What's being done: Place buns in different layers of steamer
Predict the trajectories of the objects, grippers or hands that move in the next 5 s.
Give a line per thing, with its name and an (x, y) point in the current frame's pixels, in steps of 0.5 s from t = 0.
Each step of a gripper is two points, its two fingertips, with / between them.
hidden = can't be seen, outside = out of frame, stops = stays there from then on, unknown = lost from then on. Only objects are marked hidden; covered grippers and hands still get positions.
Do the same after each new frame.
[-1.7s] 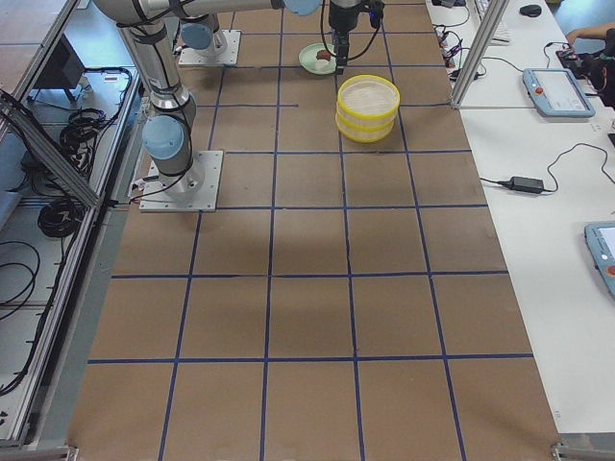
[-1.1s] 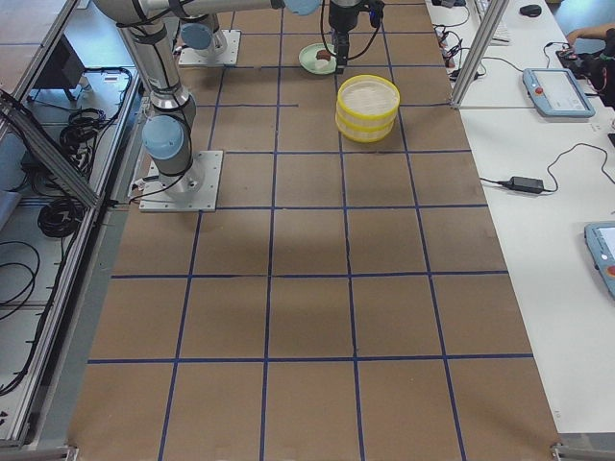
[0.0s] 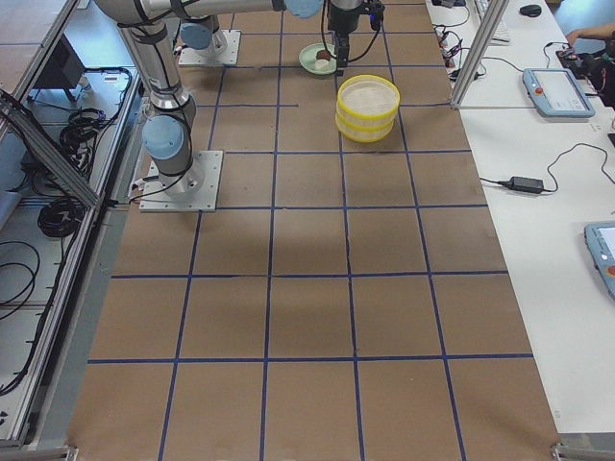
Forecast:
yellow steamer layer: (368, 102) (368, 102) (368, 102) (368, 102) (369, 102) (371, 101) (373, 100) (375, 108) (376, 130) (378, 152) (379, 154)
right gripper (near arm): (340, 76)/(340, 70) (353, 96)/(353, 89) (365, 110)/(365, 104) (372, 121)/(372, 114) (375, 127)/(375, 121) (376, 125)/(376, 120) (376, 122)/(376, 119) (378, 130)/(378, 127) (382, 150)/(382, 147) (386, 171)/(386, 168) (386, 172)/(386, 169)
left gripper (far arm): outside outside (329, 46)/(329, 41) (327, 53)/(327, 48) (327, 58)/(327, 53) (335, 49)/(335, 44) (342, 40)/(342, 36) (351, 40)/(351, 37) (360, 54)/(360, 50) (370, 68)/(370, 63) (371, 67)/(371, 62)

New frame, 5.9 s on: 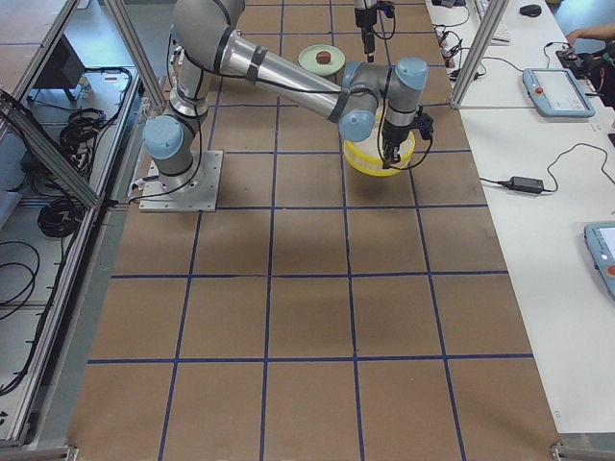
yellow steamer layer: (379, 151) (376, 125) (374, 100) (372, 95) (372, 98) stops
brown bun: (324, 56) hidden hidden hidden hidden hidden hidden hidden hidden (368, 72) (380, 96)
right gripper (near arm): (386, 168)/(386, 165) (380, 142)/(380, 139) (373, 116)/(373, 113) (371, 112)/(371, 108) (371, 116)/(371, 111) (370, 118)/(370, 112) (361, 106)/(361, 99) (352, 94)/(352, 87) (338, 79)/(338, 73) (327, 69)/(327, 63) (327, 66)/(327, 61)
left gripper (far arm): (370, 61)/(370, 56) (354, 55)/(354, 49) (338, 48)/(338, 43) (332, 48)/(332, 44) (330, 52)/(330, 48) (329, 54)/(329, 50) (337, 49)/(337, 45) (346, 44)/(346, 40) (357, 50)/(357, 46) (370, 64)/(369, 59) (378, 75)/(376, 70)

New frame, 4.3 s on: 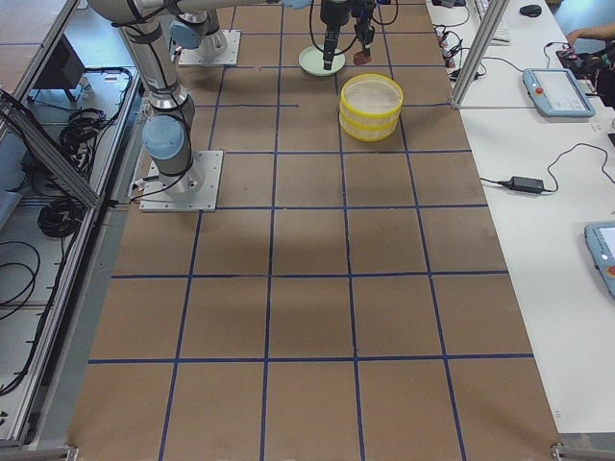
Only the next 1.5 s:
brown bun: (361, 58) (376, 90) (383, 98) (387, 102)
left gripper (far arm): (365, 58)/(364, 53) (376, 73)/(374, 68) outside outside

